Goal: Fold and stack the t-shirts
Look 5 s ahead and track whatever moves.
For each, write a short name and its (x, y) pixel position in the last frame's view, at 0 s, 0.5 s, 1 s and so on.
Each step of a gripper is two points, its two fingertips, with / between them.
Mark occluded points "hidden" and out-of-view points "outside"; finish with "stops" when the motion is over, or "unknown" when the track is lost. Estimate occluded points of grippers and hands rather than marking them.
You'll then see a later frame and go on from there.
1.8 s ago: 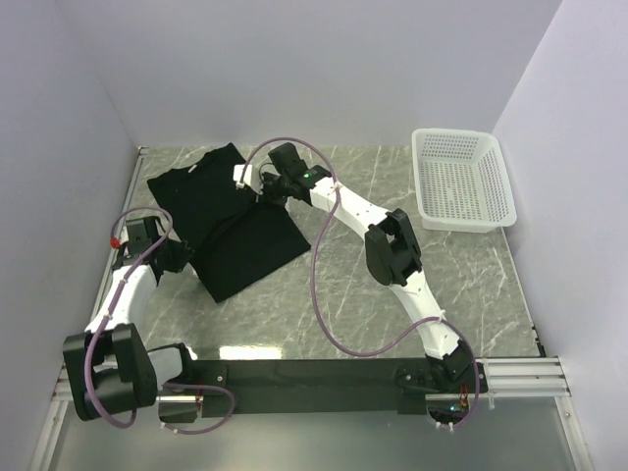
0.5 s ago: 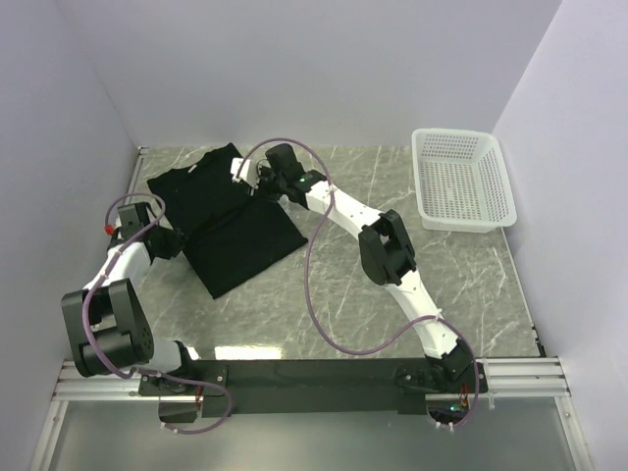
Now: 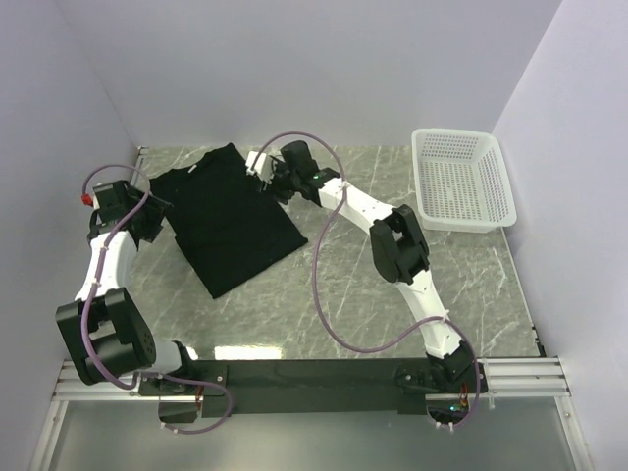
black t-shirt: (224, 219) (224, 219) (224, 219) (224, 219) (224, 219) (224, 219) (226, 220) (240, 230) (268, 256) (271, 251) (271, 243)
robot's left gripper: (162, 225)/(171, 206) (173, 255)/(188, 233) (206, 308)/(213, 285) (213, 306)/(218, 289) (213, 293)/(214, 289) (214, 289)/(214, 289) (214, 290)/(214, 290) (220, 295)/(220, 295) (230, 323)/(230, 322) (221, 283)/(221, 283) (217, 247)/(217, 247)
robot's right gripper: (270, 195)/(275, 178) (302, 233)/(299, 216) (310, 249)/(301, 233) (307, 247)/(299, 231) (307, 251)/(298, 235) (304, 259)/(294, 245) (298, 246)/(296, 243) (316, 262)/(316, 262) (343, 292)/(343, 292) (334, 249)/(334, 249) (321, 214)/(321, 214)

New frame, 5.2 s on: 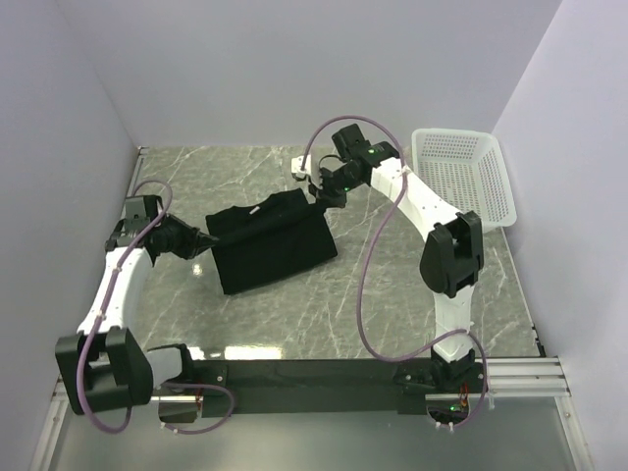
robot's left gripper: (216, 240)/(216, 240) (209, 222)/(209, 222) (211, 220)/(212, 219) (211, 219)/(211, 219) (210, 216)/(210, 216) (204, 217)/(210, 206) (195, 192)/(204, 179) (223, 209)/(226, 205) (225, 211)/(228, 207) (216, 208)/(220, 204) (208, 208)/(213, 203)
robot's right gripper: (317, 208)/(317, 208) (309, 197)/(309, 197) (308, 196)/(308, 196) (306, 194)/(306, 194) (304, 190)/(304, 190) (302, 191)/(309, 179) (305, 185)/(307, 181) (300, 189)/(300, 189) (303, 196)/(303, 196) (306, 194)/(306, 194) (307, 192)/(307, 192)

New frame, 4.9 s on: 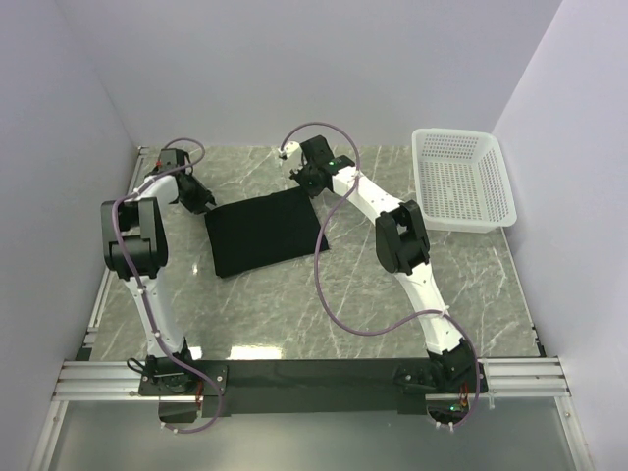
robot's left gripper: (210, 209)/(215, 204) (194, 191)/(205, 182) (235, 239)/(243, 229) (254, 244)/(260, 234) (259, 257)/(265, 248) (251, 249)/(259, 239) (249, 257)/(257, 247) (245, 274)/(253, 263) (234, 269)/(243, 256) (211, 278)/(224, 258) (218, 279)/(229, 261)
robot's right gripper: (307, 192)/(307, 192) (314, 198)/(314, 198) (295, 223)/(295, 223) (285, 252)/(285, 252) (293, 255)/(293, 255) (309, 249)/(309, 249) (316, 237)/(316, 237) (318, 232)/(318, 232) (322, 227)/(322, 227) (337, 203)/(345, 195) (341, 227)/(348, 219)

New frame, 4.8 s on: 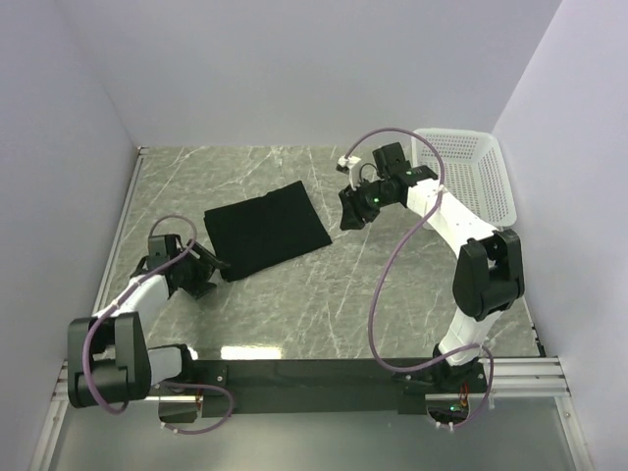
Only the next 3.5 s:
black t-shirt: (268, 232) (264, 229) (242, 226) (194, 225) (175, 228) stops
robot's left gripper: (215, 284)/(228, 265) (233, 266)/(234, 264) (191, 243)/(191, 243) (140, 240)/(140, 240) (120, 248)/(133, 239) (102, 207)/(122, 192) (139, 215)/(162, 194) (159, 223)/(187, 207)
robot's right gripper: (341, 227)/(348, 219) (343, 222)/(350, 214) (349, 216)/(357, 209) (351, 215)/(359, 207) (351, 215)/(359, 208) (352, 216)/(359, 209) (368, 200)/(379, 190) (413, 186)/(443, 180)

